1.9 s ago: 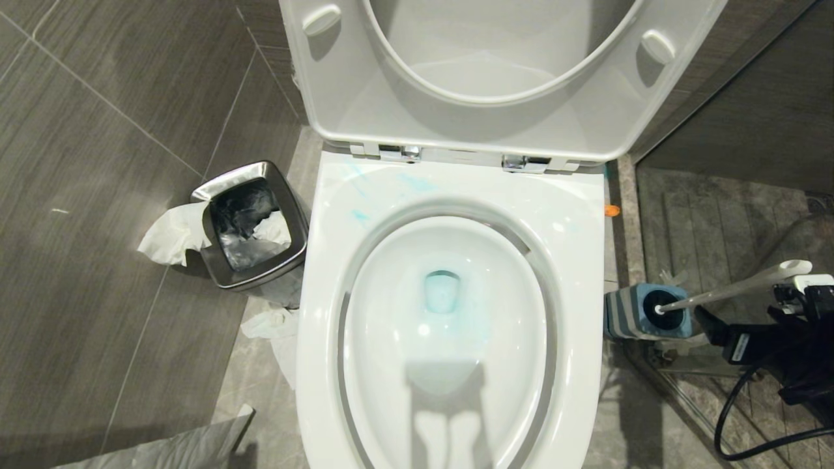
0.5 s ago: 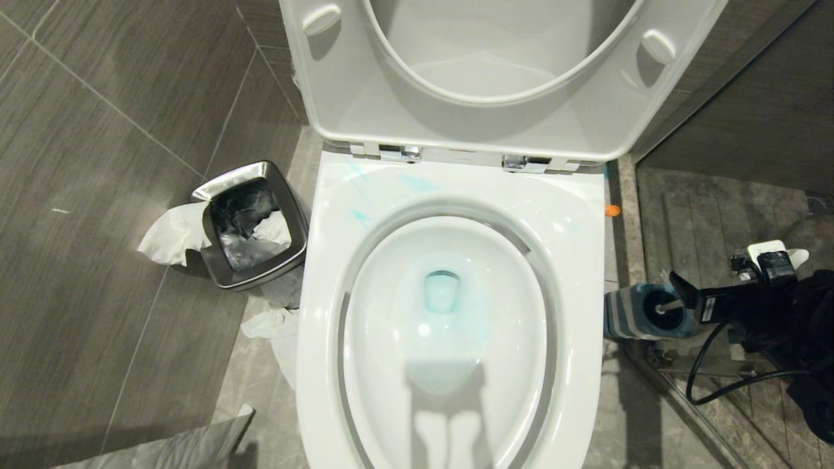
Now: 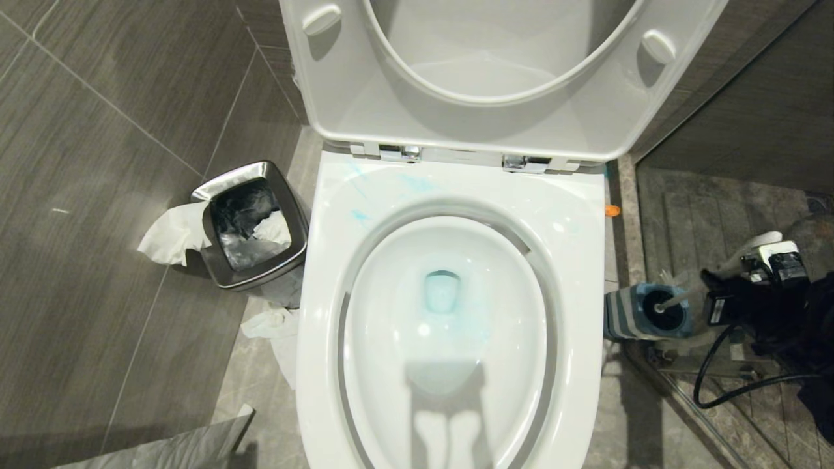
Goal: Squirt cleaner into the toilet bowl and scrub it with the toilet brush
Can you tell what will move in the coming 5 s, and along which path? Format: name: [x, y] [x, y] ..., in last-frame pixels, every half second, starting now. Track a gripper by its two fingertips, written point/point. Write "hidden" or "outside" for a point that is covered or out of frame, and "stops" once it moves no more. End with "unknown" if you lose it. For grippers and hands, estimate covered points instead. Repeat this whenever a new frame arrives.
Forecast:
toilet brush with white handle and dark bristles: [714, 279] [715, 280] [730, 281] [760, 268] [783, 250] [805, 234] [822, 220] [829, 224] [821, 220] [816, 205] [771, 191]
black robot gripper: [702, 271]/[721, 274] [704, 273]/[722, 276] [722, 274]/[740, 276] [773, 253]/[791, 255] outside outside outside outside outside outside outside

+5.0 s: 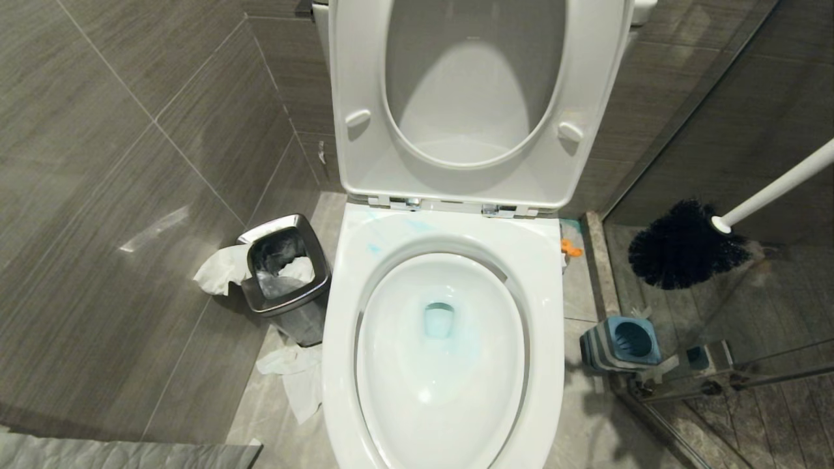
toilet brush with white handle and dark bristles: [771, 191] [692, 152] [604, 156] [519, 204] [473, 271] [456, 297] [448, 290] [449, 274] [454, 273] [442, 291] [444, 299]
black robot gripper: outside [726, 76]/[758, 76] [614, 118]/[641, 119] [515, 180]/[537, 182] [469, 241]/[486, 242] [448, 279]/[463, 280] [440, 275]/[455, 276] [442, 258]/[458, 259] [448, 256]/[464, 258] [434, 279]/[448, 280] [437, 286]/[450, 287]

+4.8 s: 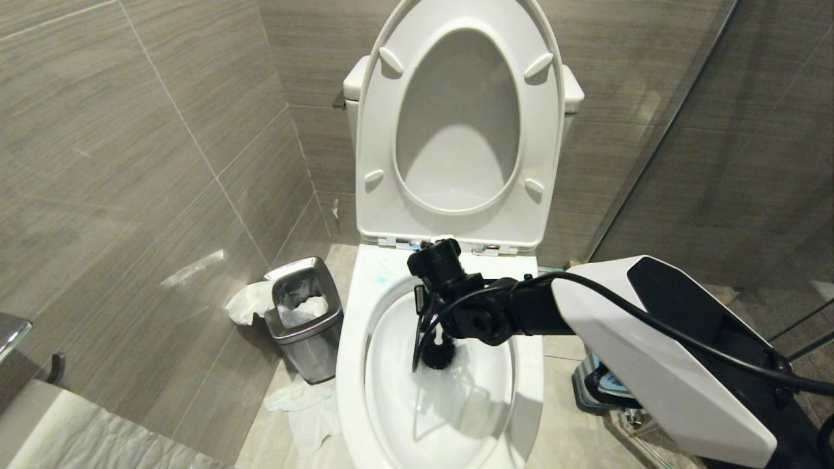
toilet brush with white handle and dark bristles: [438, 306] [453, 288] [456, 285] [455, 287] [455, 288] [432, 290] [412, 316] [428, 334] [442, 323] [426, 311] [410, 299]
black robot gripper: [430, 296]/[443, 296] [446, 272]/[462, 273] [449, 270]/[464, 271] [448, 273]/[463, 273] [447, 276]/[461, 276] [423, 281]/[437, 281] [402, 310]/[417, 308] [417, 326]/[432, 324] [432, 314]/[447, 312] [416, 303]/[432, 302] [400, 292]/[416, 291]

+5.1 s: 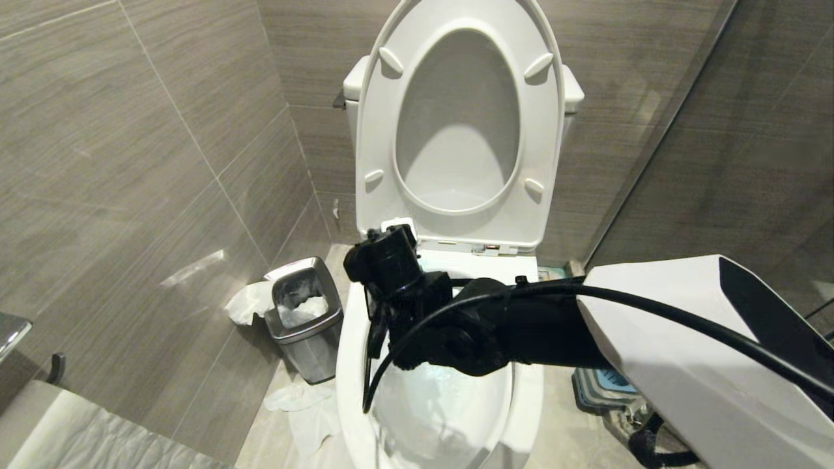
toilet brush with white handle and dark bristles: [405, 296] [448, 296] [472, 288] [438, 285] [424, 308] [452, 302] [460, 267] [439, 259] [433, 266] [431, 274] [427, 295]
black robot gripper: [396, 289]/[412, 288] [440, 285]/[456, 285] [464, 274]/[481, 274] [429, 274]/[445, 273] [414, 298]/[430, 297] [442, 292]/[459, 291] [451, 254]/[467, 254] [429, 249]/[444, 249] [422, 258]/[438, 257] [420, 267]/[436, 266] [416, 289]/[431, 287]

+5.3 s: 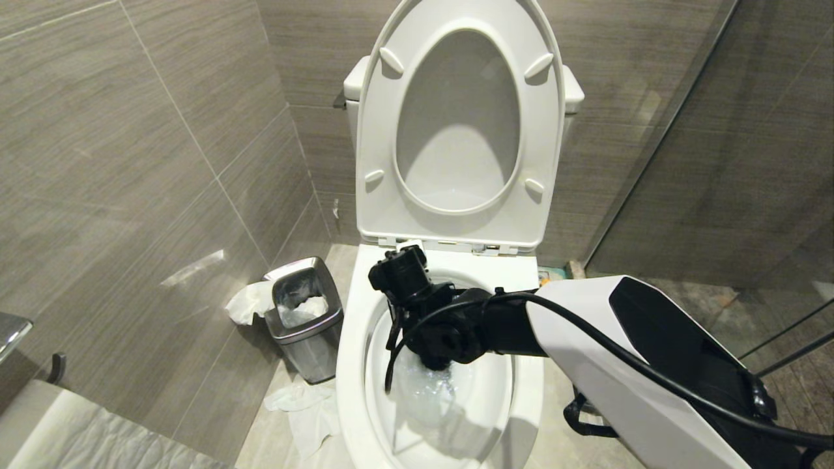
toilet brush with white handle and dark bristles: [424, 310] [432, 269] [455, 245] [455, 281] [418, 293] [427, 268] [451, 276] [443, 314] [425, 339] [448, 308] [465, 286]
black robot gripper: [413, 304]/[427, 301] [422, 260]/[437, 258] [446, 232]/[464, 232] [445, 269]/[463, 268] [408, 284]/[426, 283] [417, 261]/[433, 259] [442, 267]/[458, 266] [434, 307]/[452, 306] [415, 336]/[434, 335] [439, 301]/[456, 300] [454, 277]/[470, 276]

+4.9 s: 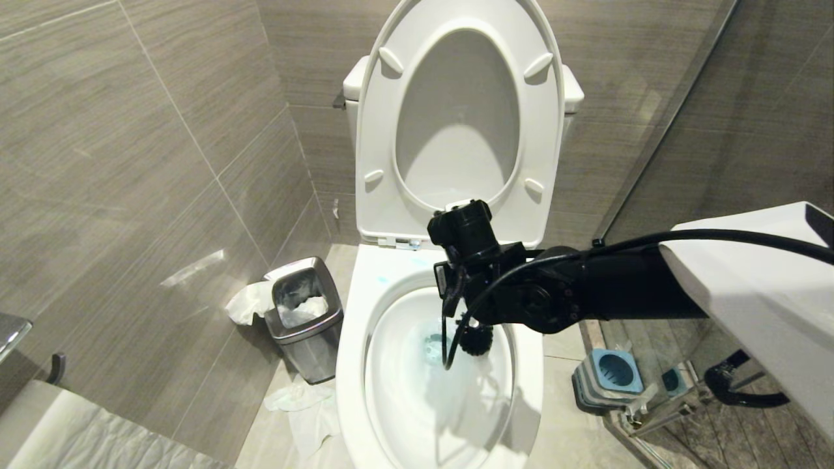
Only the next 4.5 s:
toilet brush with white handle and dark bristles: [469, 280] [437, 324] [418, 300] [413, 276] [414, 275] [414, 273] [426, 257] [426, 275] [424, 294] [430, 248]
black robot gripper: [459, 271]/[474, 270] [426, 318]/[444, 317] [408, 294]/[425, 292] [404, 269]/[420, 268] [405, 268]/[421, 266] [405, 266]/[422, 265] [417, 251]/[433, 249] [417, 268]/[433, 267] [414, 288]/[428, 287] [419, 240]/[436, 238]

